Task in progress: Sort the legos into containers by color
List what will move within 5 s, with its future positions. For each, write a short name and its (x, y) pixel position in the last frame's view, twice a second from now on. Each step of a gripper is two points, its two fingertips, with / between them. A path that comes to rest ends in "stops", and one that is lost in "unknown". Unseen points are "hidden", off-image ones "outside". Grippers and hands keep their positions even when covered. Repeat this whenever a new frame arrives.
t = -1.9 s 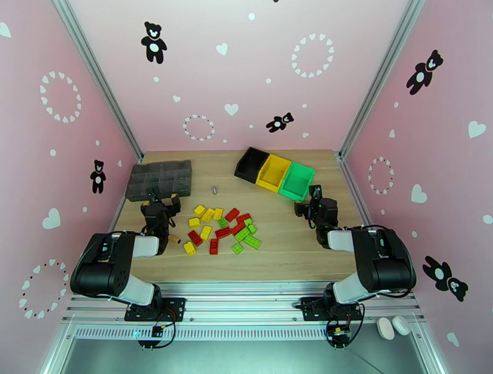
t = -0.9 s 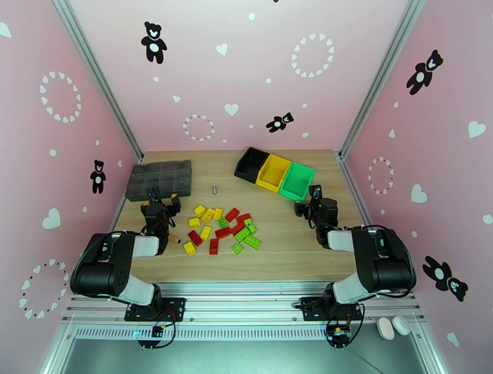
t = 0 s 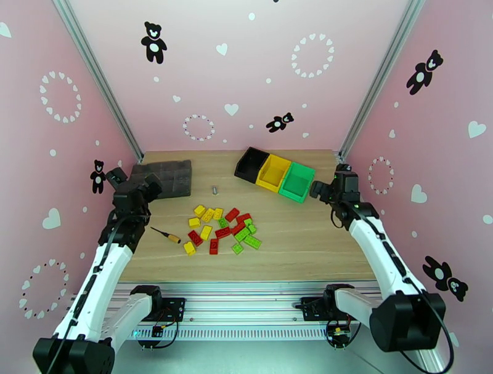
small green lego brick: (237, 249) (237, 249) (237, 249) (237, 249) (237, 248) (242, 245) (269, 209) (289, 187) (295, 186) (296, 189) hidden
left gripper: (123, 187)/(152, 190) (165, 216)/(186, 213) (179, 237)/(194, 228) (170, 246)/(186, 233) (171, 246)/(187, 234) (177, 247)/(191, 234) (223, 217)/(237, 204) (254, 198)/(267, 186) (244, 196)/(258, 185) (218, 211)/(233, 200) (201, 231)/(215, 220)
right gripper: (314, 194)/(339, 197) (283, 218)/(305, 222) (244, 236)/(263, 233) (233, 248)/(250, 242) (231, 249)/(247, 243) (237, 246)/(247, 242) (265, 209)/(275, 207) (282, 186)/(295, 185) (284, 182)/(299, 181) (270, 202)/(287, 200) (252, 234)/(268, 227)

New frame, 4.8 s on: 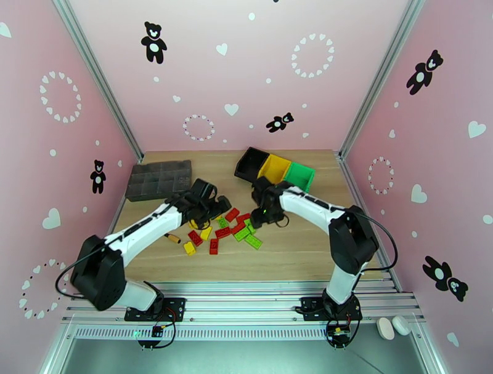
long green lego brick: (253, 242) (253, 242) (252, 243) (260, 230) (268, 216) (291, 193) (297, 181) stops
left gripper: (206, 225)/(220, 215) (196, 237)/(210, 226) (193, 241)/(208, 229) (212, 230)/(227, 218) (231, 220)/(246, 208) (259, 205)/(272, 192) (264, 195)/(277, 183) (244, 200)/(258, 190) (229, 214)/(244, 203) (215, 227)/(229, 216) (209, 233)/(223, 222)
right gripper: (257, 224)/(274, 219) (247, 243)/(262, 234) (247, 245)/(257, 239) (255, 230)/(266, 227) (263, 215)/(274, 214) (286, 191)/(297, 192) (291, 177)/(306, 179) (286, 181)/(302, 183) (271, 199)/(287, 199) (257, 218)/(272, 215) (250, 228)/(264, 224)

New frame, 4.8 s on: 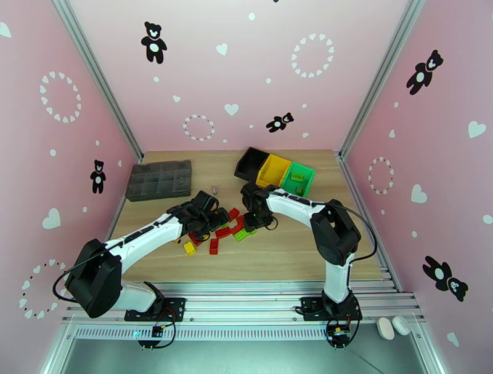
small green lego brick: (251, 229) (257, 226) (263, 224) (281, 206) (294, 188) (290, 185) stops
long green lego brick: (242, 235) (242, 235) (242, 235) (242, 235) (242, 235) (242, 235) (242, 235) (242, 235) (242, 235) (244, 232) (259, 219)
left gripper: (206, 235)/(220, 224) (213, 230)/(228, 219) (220, 225)/(235, 214) (243, 212)/(257, 201) (264, 199)/(277, 187) (254, 200)/(267, 189) (227, 217)/(241, 205) (204, 231)/(218, 218) (198, 237)/(211, 225) (200, 237)/(213, 224) (216, 227)/(230, 214)
right gripper: (248, 229)/(263, 225) (253, 227)/(266, 223) (258, 224)/(269, 221) (276, 205)/(286, 205) (292, 183)/(304, 185) (282, 187)/(297, 188) (259, 213)/(275, 209) (240, 234)/(256, 227) (236, 239)/(251, 230) (238, 235)/(252, 228) (252, 221)/(267, 216)

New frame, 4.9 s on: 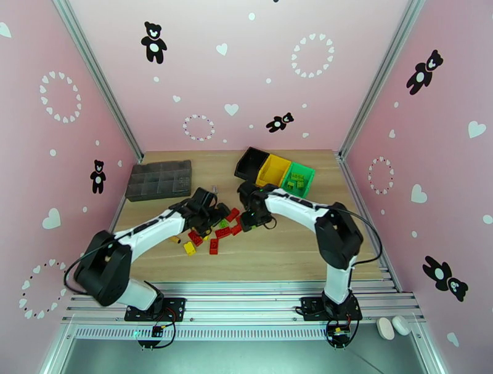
long green lego brick: (253, 224) (283, 199) (293, 189) (292, 188) (293, 187) (293, 187) (293, 187) (293, 187) hidden (293, 187) (293, 187)
small green lego brick: hidden (250, 221) (250, 221) (250, 221) hidden hidden (250, 221) (251, 220) (269, 208) (292, 187) (298, 183)
left gripper: (208, 232)/(222, 219) (249, 207)/(261, 195) (262, 199)/(275, 186) (242, 201)/(256, 189) (220, 212)/(234, 200) (207, 225)/(221, 214) (206, 229)/(219, 215) (208, 229)/(221, 215) (230, 217)/(242, 204) (256, 201)/(269, 187) (246, 201)/(260, 189)
right gripper: (246, 227)/(260, 221) (277, 198)/(292, 199) (288, 181)/(305, 184) (281, 181)/(300, 184) (265, 202)/(282, 201) (248, 224)/(262, 219) (245, 222)/(255, 219) (247, 221)/(257, 217) (264, 208)/(274, 205) (287, 186)/(298, 186) (283, 184)/(297, 185)

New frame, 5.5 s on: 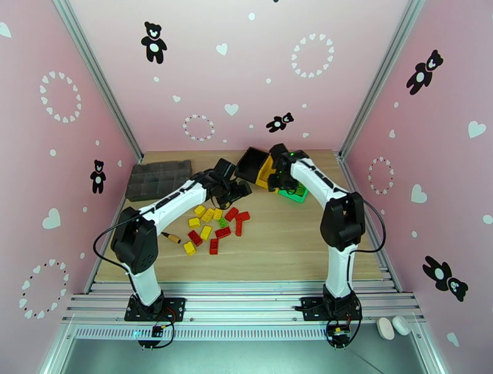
small green lego brick: (223, 223) (223, 223) (223, 223) hidden hidden (238, 206) (242, 207) (246, 208) (258, 201) (273, 193) (287, 185)
left gripper: (226, 205)/(241, 196) (213, 219)/(230, 215) (216, 225)/(230, 220) (218, 226)/(227, 221) (226, 215)/(233, 215) (235, 203)/(240, 210) (239, 203)/(242, 211) (243, 203)/(245, 212) (234, 207)/(241, 213) (223, 212)/(235, 214) (212, 217)/(229, 215)
right gripper: (272, 188)/(288, 188) (254, 215)/(270, 213) (260, 221)/(277, 219) (260, 221)/(277, 219) (261, 212)/(277, 215) (262, 202)/(277, 212) (255, 202)/(268, 212) (248, 202)/(258, 212) (258, 195)/(268, 205) (272, 188)/(282, 196) (286, 180)/(296, 187)

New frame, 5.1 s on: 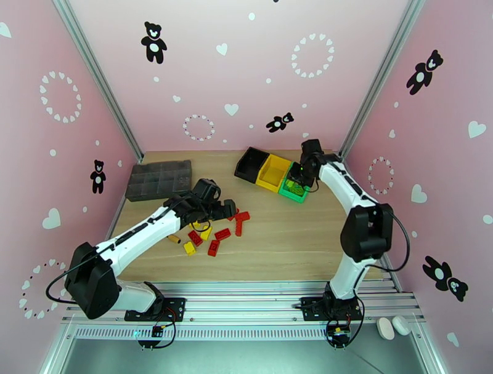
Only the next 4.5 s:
long red lego brick: (239, 229) (239, 229) (239, 229) (239, 228) (240, 228) (241, 227) (253, 210) (268, 176) stops
left gripper: (210, 218)/(228, 215) (204, 223)/(223, 217) (199, 229)/(217, 219) (196, 232)/(214, 220) (196, 231)/(213, 219) (196, 230)/(212, 218) (211, 215)/(223, 202) (240, 188)/(253, 172) (241, 183)/(255, 169) (219, 192)/(232, 180)
right gripper: (289, 179)/(299, 185) (274, 190)/(286, 195) (259, 201)/(274, 205) (248, 210)/(264, 213) (243, 216)/(257, 218) (239, 222)/(250, 223) (249, 206)/(259, 208) (265, 172)/(274, 176) (272, 162)/(284, 169) (257, 167)/(271, 174)

